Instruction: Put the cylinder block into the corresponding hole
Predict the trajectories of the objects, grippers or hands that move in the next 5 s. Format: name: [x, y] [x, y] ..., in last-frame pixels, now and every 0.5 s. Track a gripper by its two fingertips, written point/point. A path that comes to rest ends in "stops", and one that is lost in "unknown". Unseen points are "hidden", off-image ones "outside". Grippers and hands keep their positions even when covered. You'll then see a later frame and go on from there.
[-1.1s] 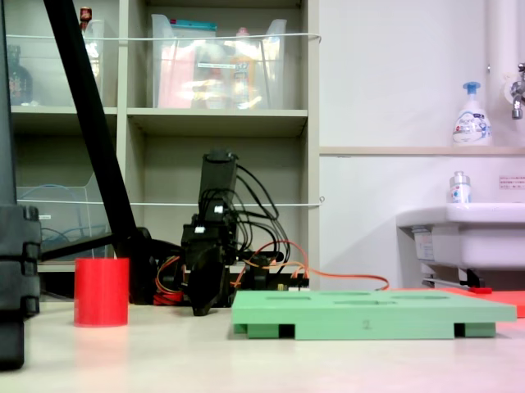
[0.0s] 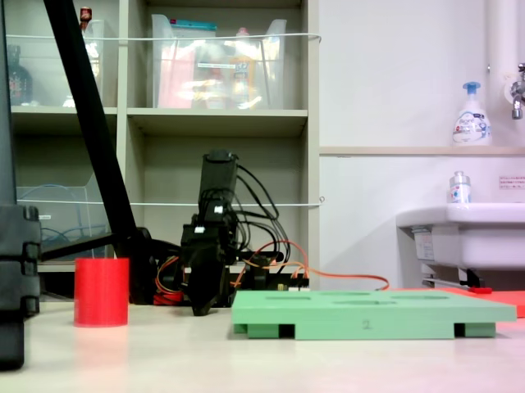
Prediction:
red cylinder block: [102, 292] [102, 292] [102, 292] [102, 292] [102, 292] [103, 292] [104, 292] [105, 291] [105, 291] [127, 262] [257, 207]
gripper: [211, 352]/[207, 328] [179, 308]/[209, 266] [152, 310]/[189, 253] [129, 329]/[169, 266] [100, 354]/[141, 291] [94, 351]/[128, 300] [92, 353]/[127, 299] [79, 365]/[120, 305] [89, 355]/[122, 309] [107, 322]/[141, 276] [244, 256]/[282, 208]

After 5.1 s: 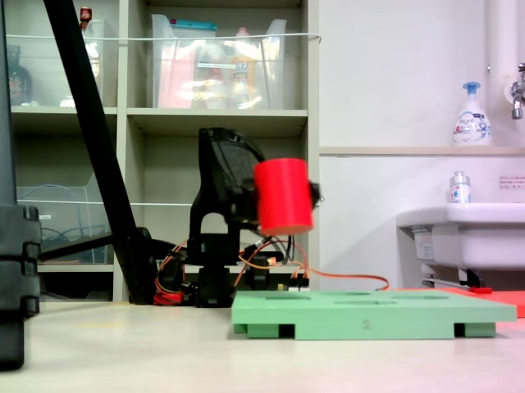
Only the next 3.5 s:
red cylinder block: [283, 196] [324, 220] [336, 241] [339, 257] [341, 271] [344, 285] stops
gripper: [273, 259]/[308, 212] [314, 282]/[346, 238] [322, 295]/[352, 253] [322, 327]/[357, 287] [319, 343]/[358, 300] [299, 300]/[336, 250] [244, 280]/[278, 240] [214, 348]/[213, 321]

